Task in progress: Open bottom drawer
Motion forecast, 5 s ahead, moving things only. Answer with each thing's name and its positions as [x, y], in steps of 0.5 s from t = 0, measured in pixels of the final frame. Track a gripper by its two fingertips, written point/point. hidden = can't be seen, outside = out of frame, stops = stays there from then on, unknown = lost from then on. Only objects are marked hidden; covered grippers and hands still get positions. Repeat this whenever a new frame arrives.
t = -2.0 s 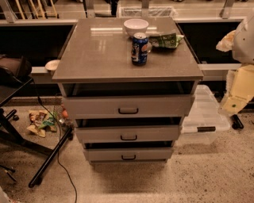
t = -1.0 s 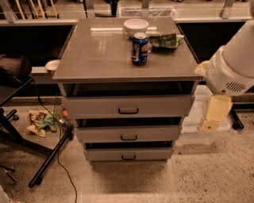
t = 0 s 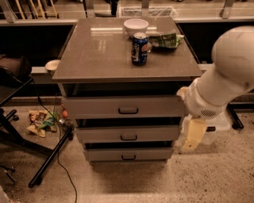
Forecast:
robot gripper with yellow fingers: [177, 94]/[185, 149] [161, 114]/[169, 165] [148, 128]/[155, 175] [145, 130]/[152, 175] [136, 133]/[142, 174] [132, 138]/[137, 176] [130, 139]/[136, 176] [135, 144]/[140, 180] [140, 149]/[144, 183] [145, 151]/[147, 184] [145, 150]/[148, 182]

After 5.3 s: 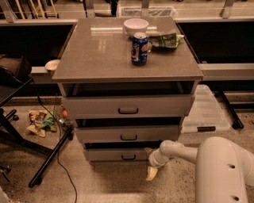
gray drawer with black handle: [128, 152] [128, 152] [128, 152] [128, 152] [128, 153] [128, 155] [128, 156] stops
robot gripper with yellow fingers: [145, 149]/[148, 180] [144, 146]/[147, 176] [143, 144]/[146, 173] [141, 143]/[145, 172] [142, 146]/[144, 170] [143, 150]/[144, 165] [142, 153]/[145, 164] [142, 156]/[145, 166] [142, 157]/[145, 167] [142, 155]/[145, 170] [142, 150]/[146, 180]

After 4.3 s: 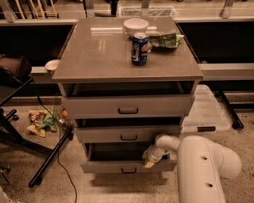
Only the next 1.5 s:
robot gripper with yellow fingers: [142, 157]/[145, 167] [142, 152]/[146, 177] [143, 154]/[146, 181] [145, 159]/[146, 182]

